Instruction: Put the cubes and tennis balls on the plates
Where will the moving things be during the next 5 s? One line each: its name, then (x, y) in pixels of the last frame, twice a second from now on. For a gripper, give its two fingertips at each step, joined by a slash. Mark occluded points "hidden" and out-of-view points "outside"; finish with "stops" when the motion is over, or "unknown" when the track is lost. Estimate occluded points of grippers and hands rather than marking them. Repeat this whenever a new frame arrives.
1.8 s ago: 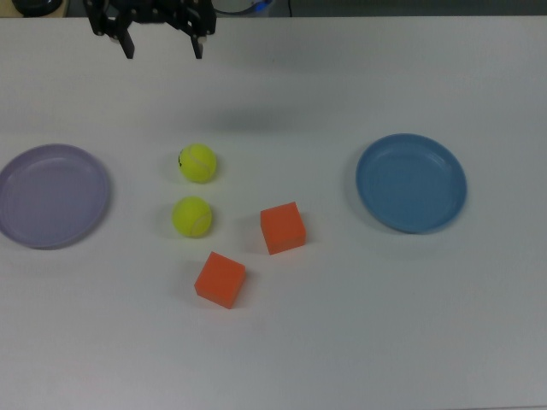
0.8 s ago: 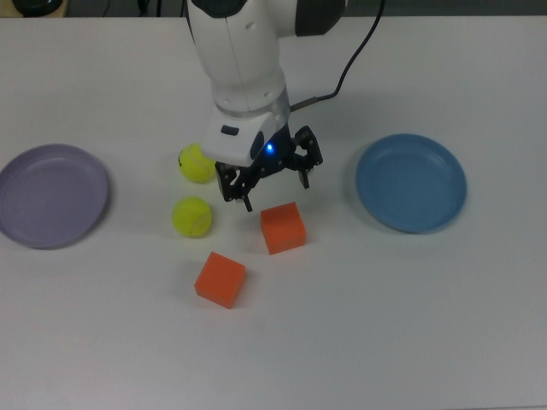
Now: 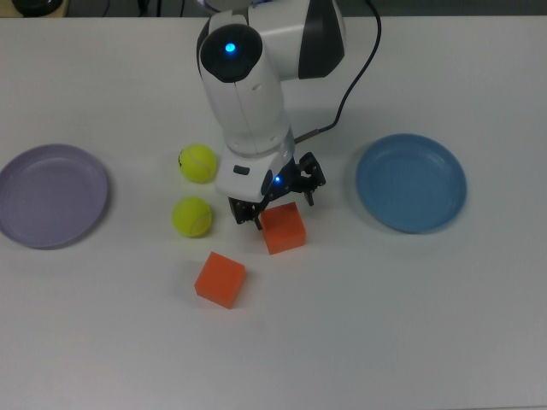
orange cube: (283, 228) (286, 228) (287, 229) (292, 230) (404, 184) (427, 175) (443, 169) (433, 173) stops
gripper: (262, 226)/(309, 204) (267, 234)/(313, 212) (270, 233)/(303, 218) (277, 233)/(308, 218) (389, 187)/(418, 169) (437, 165)/(463, 148) (431, 171)/(458, 152) (412, 179)/(458, 157) (267, 219)/(329, 220) (214, 242)/(267, 259) (196, 258)/(247, 275)

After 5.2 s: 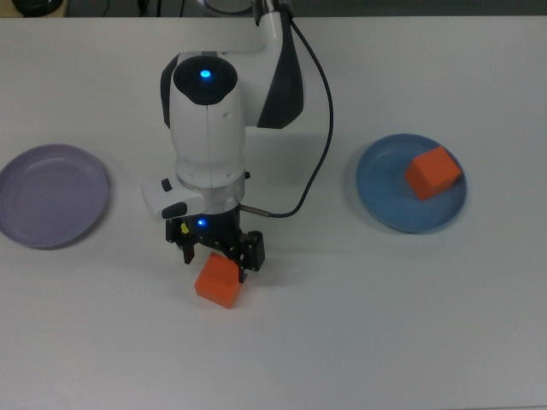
orange cube: (220, 280) (220, 280) (219, 284) (381, 199) (428, 165) (448, 156) (445, 156) (418, 164) (396, 179) stops
gripper: (192, 263)/(242, 280) (197, 268)/(245, 285) (208, 281)/(242, 290) (361, 203)/(402, 199) (413, 163)/(444, 155) (427, 159)/(457, 151) (414, 161)/(459, 150) (355, 126)/(411, 114) (286, 145)/(341, 134) (222, 152)/(275, 146) (178, 144)/(229, 141)

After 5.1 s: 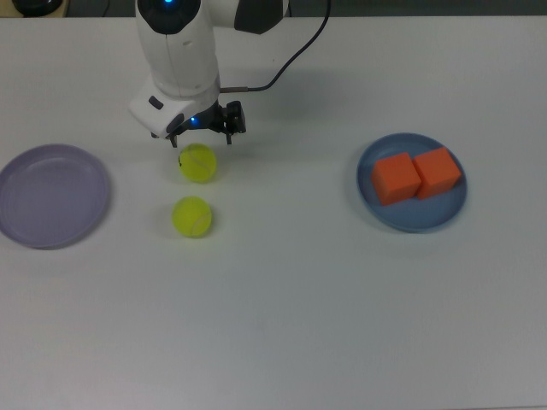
yellow tennis ball: (197, 163) (197, 163) (197, 163) (196, 166) (170, 164) (87, 164) (74, 218) (62, 213) (56, 204) (59, 200) (60, 201)
gripper: (178, 144)/(228, 141) (164, 144)/(213, 143) (167, 154)/(215, 153) (179, 160)/(212, 159) (167, 162)/(201, 160) (72, 160)/(108, 162) (63, 210)/(97, 215) (48, 204)/(86, 211) (64, 163)/(118, 163) (172, 209)/(225, 203) (163, 210)/(215, 205)

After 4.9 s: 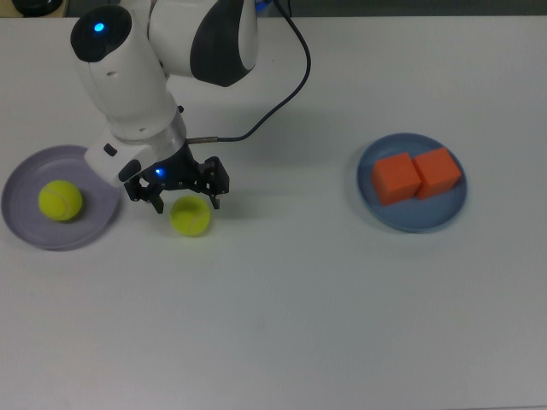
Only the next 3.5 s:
yellow tennis ball: (191, 216) (190, 216) (188, 217) (167, 211) (121, 187) (98, 175) (88, 172) (86, 168)
gripper: (164, 210)/(216, 206) (167, 209)/(215, 206) (174, 212)/(208, 210) (140, 208)/(177, 208) (94, 179)/(130, 179) (85, 171)/(120, 171) (63, 158)/(109, 160) (108, 118)/(164, 116)

